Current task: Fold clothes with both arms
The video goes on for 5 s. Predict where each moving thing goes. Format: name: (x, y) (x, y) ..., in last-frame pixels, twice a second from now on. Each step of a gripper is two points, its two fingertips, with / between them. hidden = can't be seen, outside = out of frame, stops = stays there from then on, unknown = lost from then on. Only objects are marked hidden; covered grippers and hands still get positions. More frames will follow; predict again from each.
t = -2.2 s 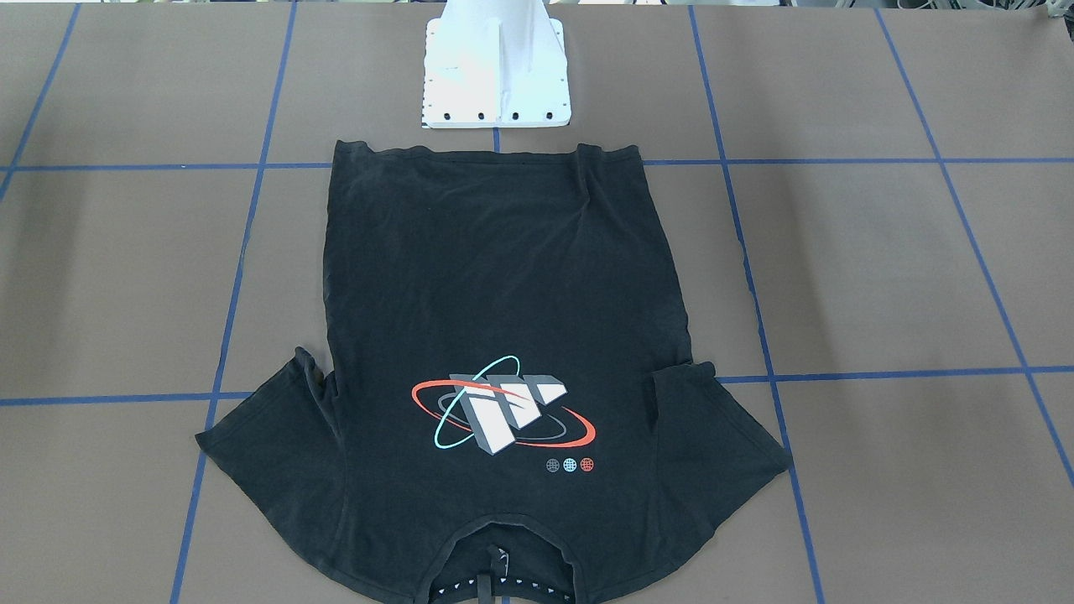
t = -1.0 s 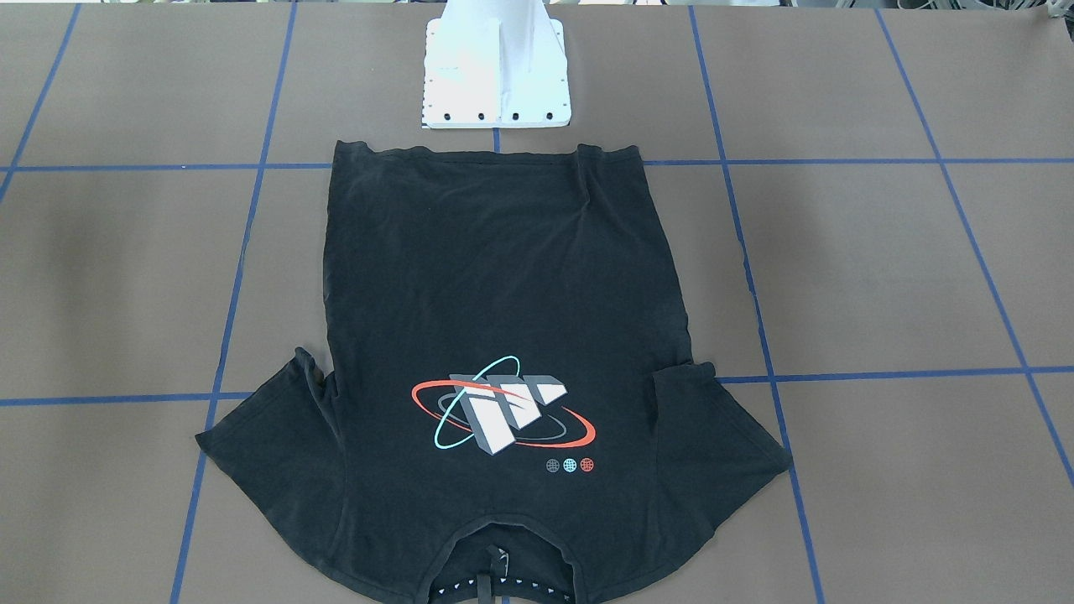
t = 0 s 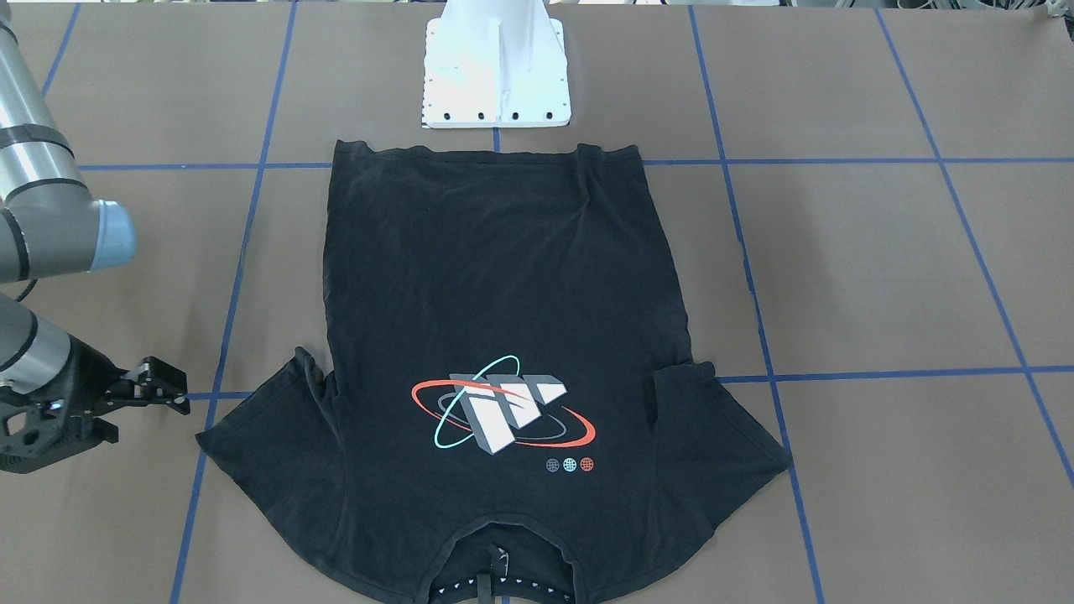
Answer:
robot's left gripper: outside outside outside outside outside outside outside outside outside outside/(1067, 323) (963, 374)/(904, 356)
robot's right gripper: (185, 409)/(119, 435) (223, 425)/(165, 450) (233, 429)/(186, 449) (231, 434)/(199, 447) (221, 441)/(221, 441) (285, 438)/(285, 438) (398, 441)/(398, 442) (434, 478)/(434, 478) (448, 487)/(447, 487) (469, 444)/(421, 456) (412, 384)/(347, 398)

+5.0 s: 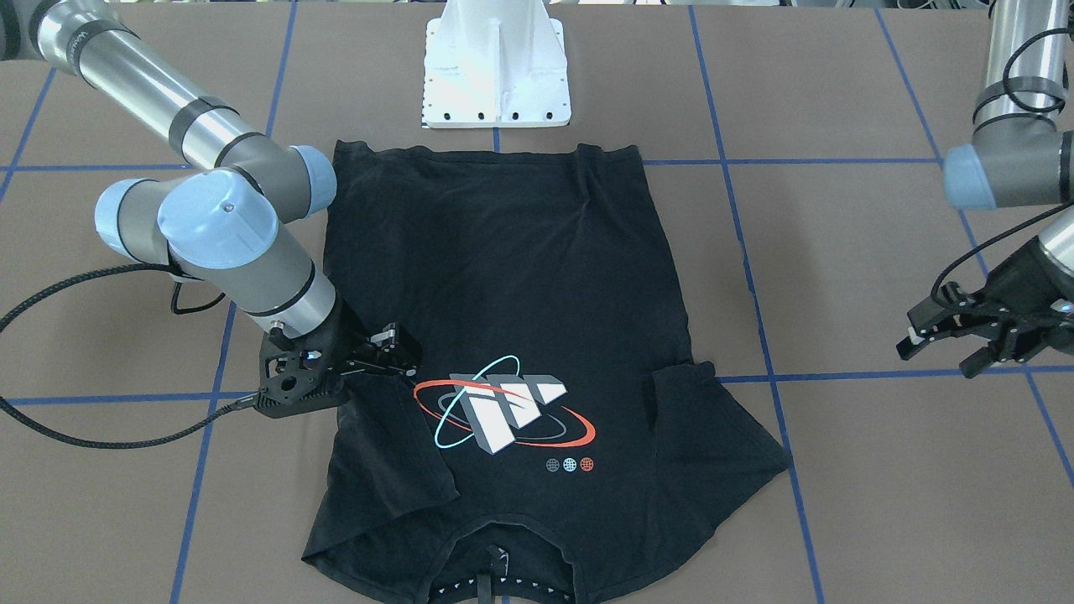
robot's left gripper: (967, 371)/(908, 354) (869, 429)/(811, 414) (825, 450)/(772, 440) (820, 465)/(770, 457) (805, 466)/(761, 459) (795, 463)/(756, 456) (790, 462)/(759, 457) (771, 460)/(771, 460) (738, 448)/(737, 448) (636, 459)/(636, 459) (555, 471)/(555, 471)
robot's right gripper: (414, 385)/(349, 399) (379, 337)/(314, 351) (375, 318)/(309, 333) (375, 316)/(309, 332) (375, 316)/(310, 332) (374, 317)/(309, 332) (375, 317)/(310, 332) (375, 317)/(309, 332) (373, 318)/(308, 332) (370, 318)/(305, 332) (363, 321)/(297, 335)

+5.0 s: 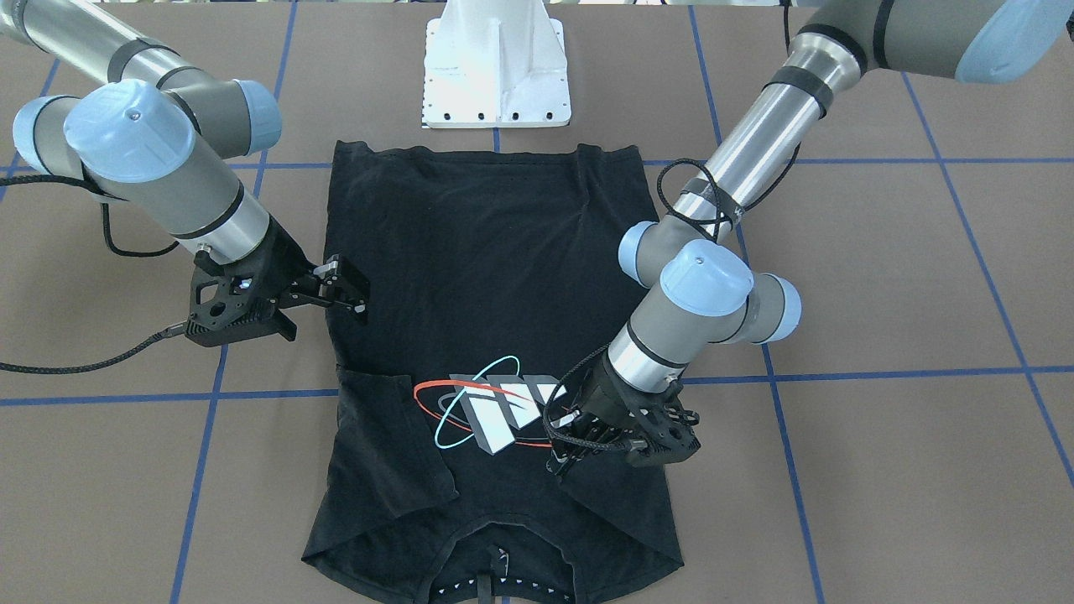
robot's left gripper: (556, 471)/(556, 471) (550, 466)/(532, 467) (593, 395)/(545, 393) (657, 287)/(611, 283) (682, 205)/(640, 201) (644, 164)/(606, 162) (637, 159)/(603, 158) (638, 155)/(603, 155) (638, 155)/(606, 156) (633, 154)/(605, 155) (618, 156)/(617, 156)
robot's right gripper: (363, 321)/(298, 335) (359, 324)/(294, 337) (367, 296)/(305, 305) (342, 241)/(285, 244) (356, 204)/(303, 207) (360, 194)/(306, 197) stops

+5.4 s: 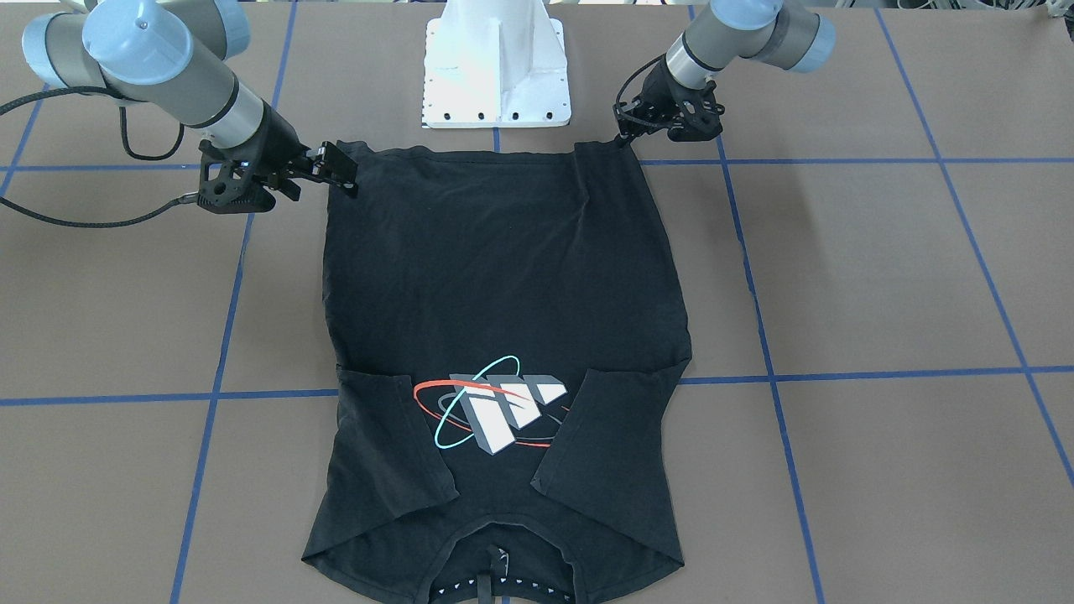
black printed T-shirt: (498, 379) (498, 379) (498, 379) (498, 379) (498, 379) (498, 379) (498, 379) (498, 379) (500, 377) (504, 366) (508, 356)
robot's left gripper: (617, 146)/(617, 146) (616, 142)/(615, 142) (615, 142)/(615, 142) (615, 142)/(615, 142) (615, 144)/(614, 144) (614, 144)/(613, 144) (613, 143)/(612, 143) (613, 143)/(612, 143) (614, 143)/(614, 143) (615, 142)/(614, 142) (636, 135)/(635, 135)
robot's right gripper: (355, 193)/(302, 196) (359, 183)/(307, 185) (377, 166)/(325, 169) (378, 153)/(327, 157) (376, 152)/(334, 154) (374, 152)/(334, 154) (369, 151)/(327, 153) (367, 151)/(330, 152) (355, 149)/(350, 150) (354, 145)/(353, 146) (348, 132)/(347, 132)

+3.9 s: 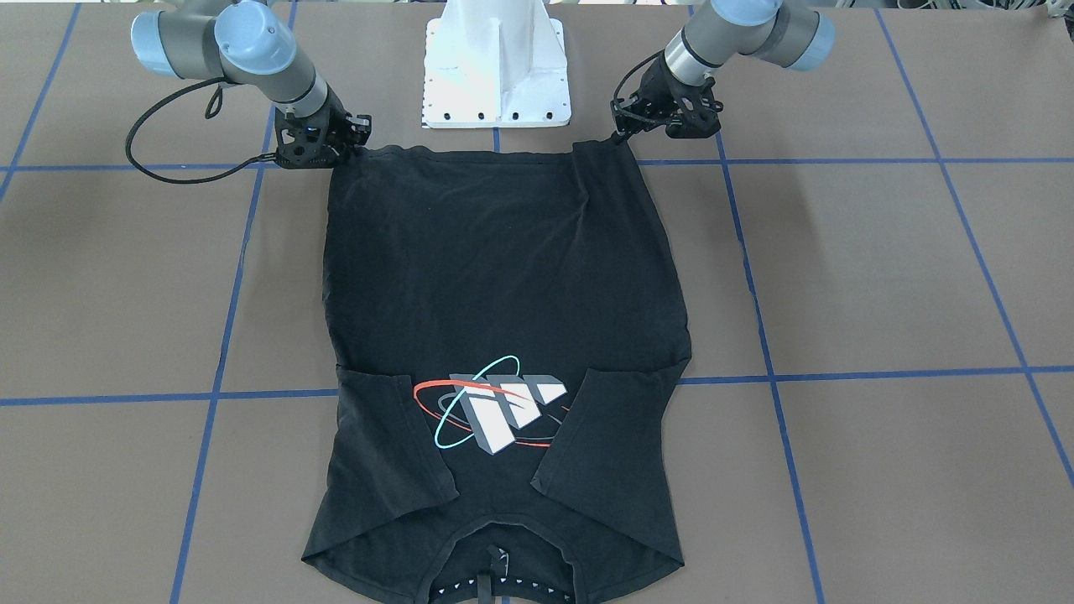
black printed T-shirt: (498, 379) (503, 369) (507, 358) (512, 348) (506, 336) (500, 325) (497, 334) (499, 365) (499, 391) (494, 398) (496, 406)
robot's left gripper: (614, 143)/(613, 143) (615, 143)/(614, 143) (626, 138)/(626, 138) (657, 120)/(657, 120) (648, 109)/(647, 109) (626, 80)/(625, 79) (630, 102)/(630, 102) (659, 176)/(658, 176) (724, 262)/(723, 262) (687, 318)/(687, 318) (702, 368)/(702, 368)
robot's right gripper: (362, 150)/(341, 150) (354, 147)/(353, 147) (351, 135)/(349, 136) (334, 117)/(333, 117) (310, 89)/(308, 90) (318, 87)/(317, 87) (329, 154)/(328, 155) (310, 233)/(308, 234) (272, 323)/(270, 323) (263, 369)/(262, 369) (268, 387)/(267, 387)

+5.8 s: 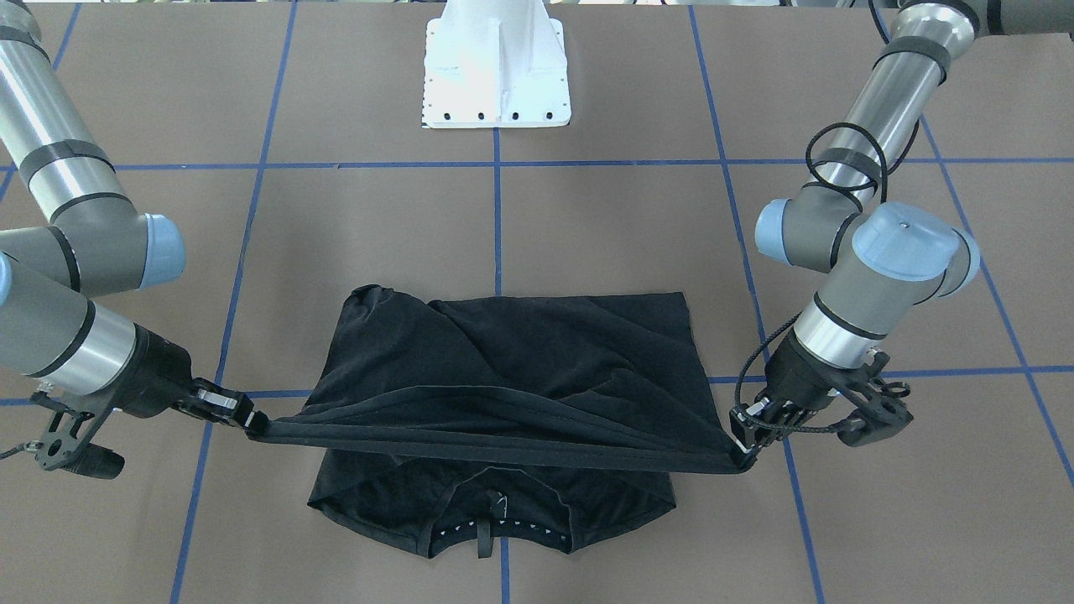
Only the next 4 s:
black printed T-shirt: (502, 419) (502, 420) (502, 421) (502, 421) (505, 435) (508, 450) stops
robot's left gripper: (737, 462)/(736, 462) (718, 462)/(717, 462) (696, 478)/(695, 479) (672, 471)/(672, 472) (699, 484)/(698, 485) (783, 516)/(783, 517) (784, 517)/(783, 518) (736, 506)/(735, 506) (703, 490)/(702, 490)
robot's right gripper: (263, 425)/(261, 425) (261, 441)/(260, 441) (285, 458)/(283, 458) (308, 457)/(306, 457) (288, 467)/(286, 467) (200, 493)/(198, 492) (185, 496)/(184, 495) (237, 487)/(235, 486) (270, 478)/(268, 477)

